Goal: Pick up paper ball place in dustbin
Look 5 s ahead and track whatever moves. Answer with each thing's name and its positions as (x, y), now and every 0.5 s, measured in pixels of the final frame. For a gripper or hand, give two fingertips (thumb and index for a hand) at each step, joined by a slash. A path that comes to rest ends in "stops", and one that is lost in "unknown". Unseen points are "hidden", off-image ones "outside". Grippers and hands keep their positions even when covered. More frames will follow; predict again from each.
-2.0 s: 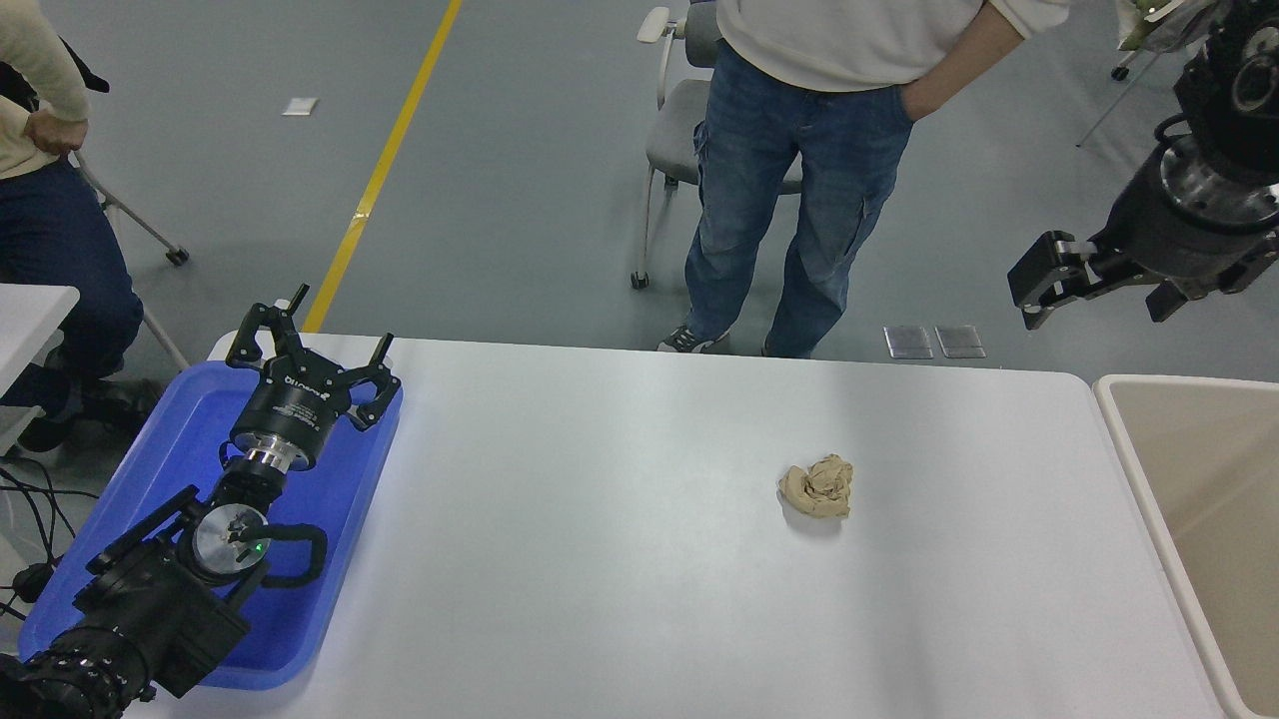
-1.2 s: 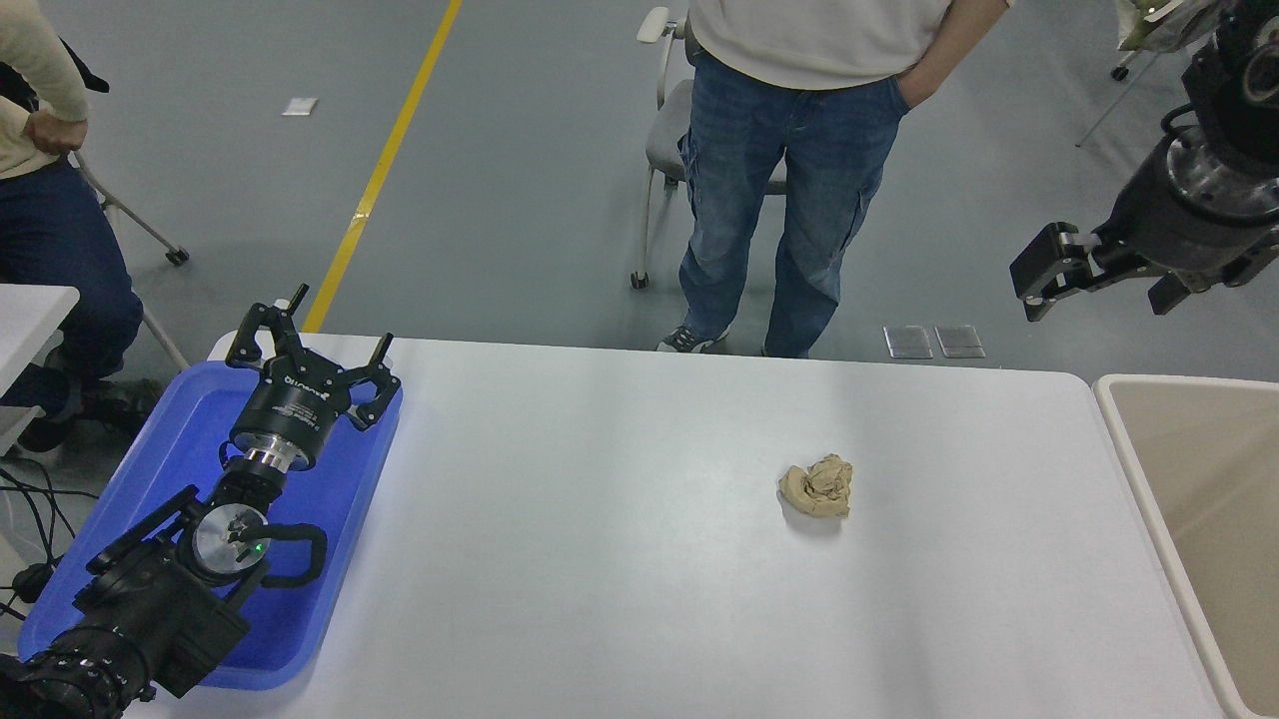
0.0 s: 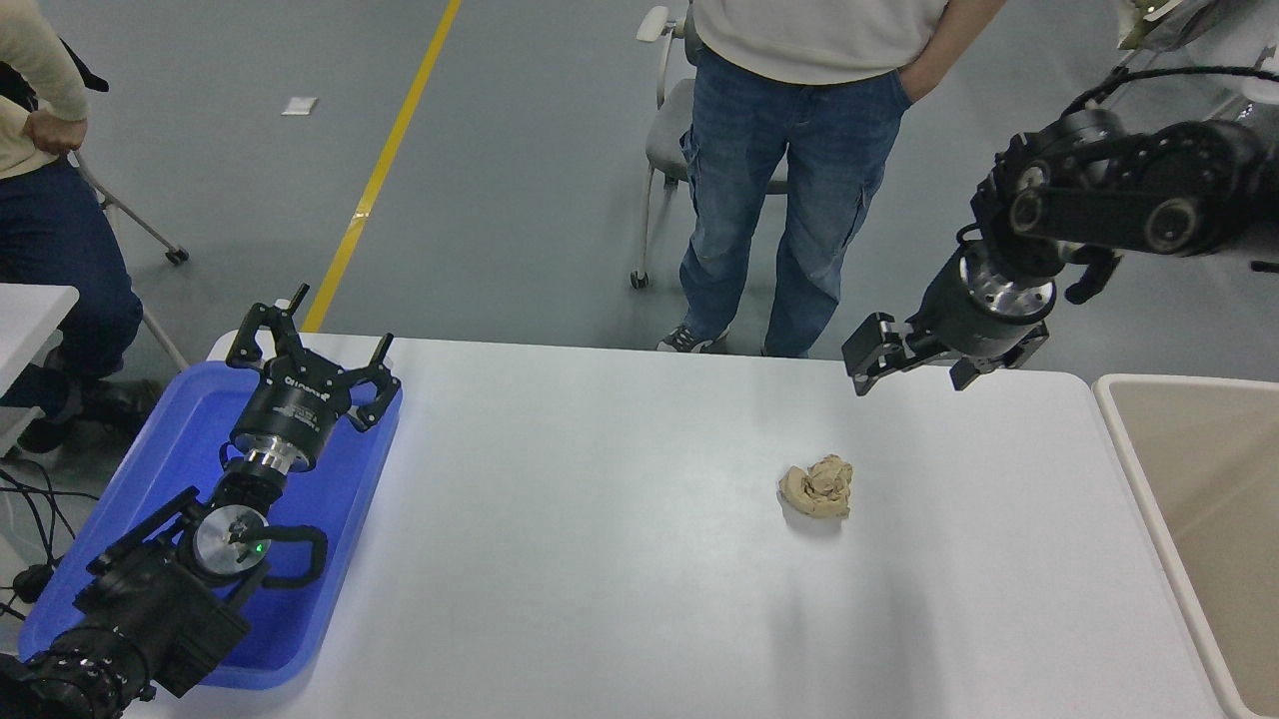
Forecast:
crumpled brown paper ball: (817, 487) (817, 487) (817, 487) (817, 487) (817, 487) (817, 487) (813, 494) (799, 505) (838, 459) (939, 364) (1057, 308)
robot's right gripper: (872, 381)/(963, 379) (782, 437)/(859, 414) (789, 467)/(863, 446) (801, 485)/(874, 474) (794, 481)/(866, 477) (787, 471)/(850, 471) (808, 485)/(828, 485) (791, 504)/(791, 504) (835, 443)/(835, 443) (945, 346)/(945, 346) (1048, 296)/(1048, 296)

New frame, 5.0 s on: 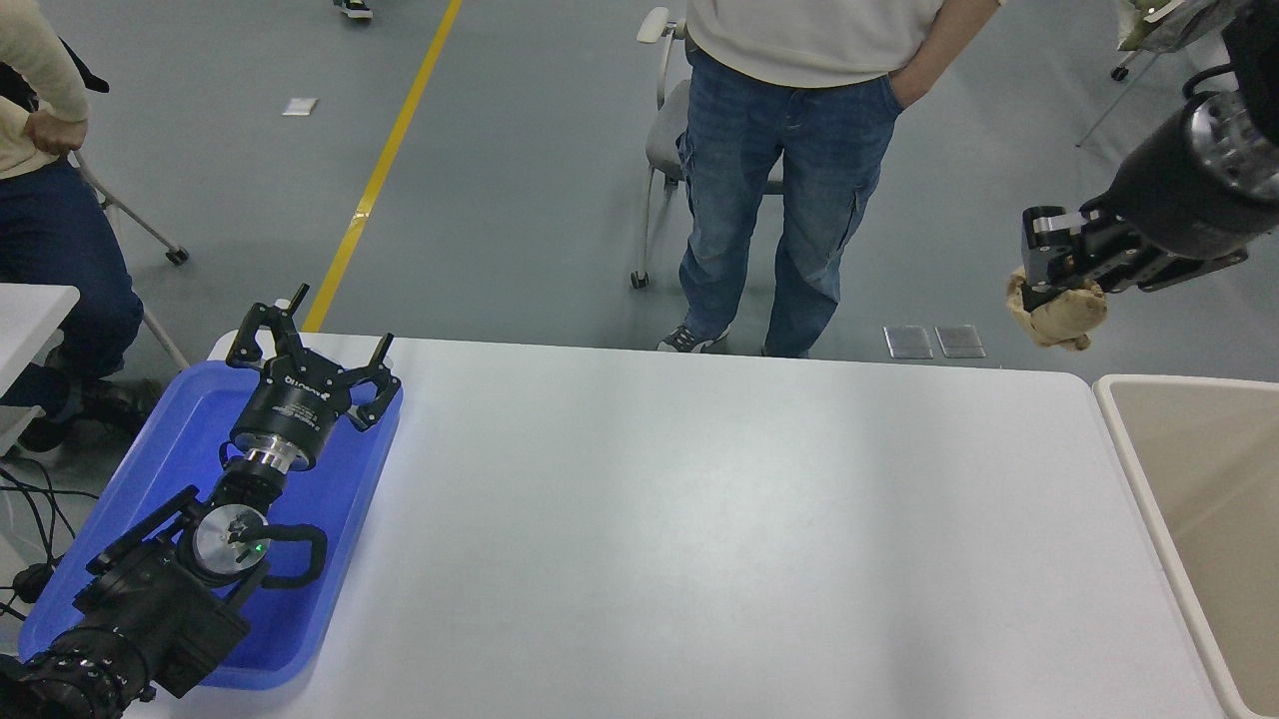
left hand of standing person: outside outside outside outside (651, 20)/(641, 34) (616, 80)/(604, 99) outside outside (785, 18)/(773, 40) outside outside
right hand of standing person: (885, 84)/(879, 112) (884, 84)/(878, 112) (881, 84)/(875, 112) (879, 79)/(875, 108) (867, 58)/(875, 90) outside (636, 96)/(642, 116) (668, 106)/(671, 126) (705, 63)/(697, 86) outside outside
robot's right gripper: (1047, 296)/(1047, 296) outside outside outside outside outside outside outside outside (1239, 339)/(1221, 419) (1122, 282)/(1065, 347)

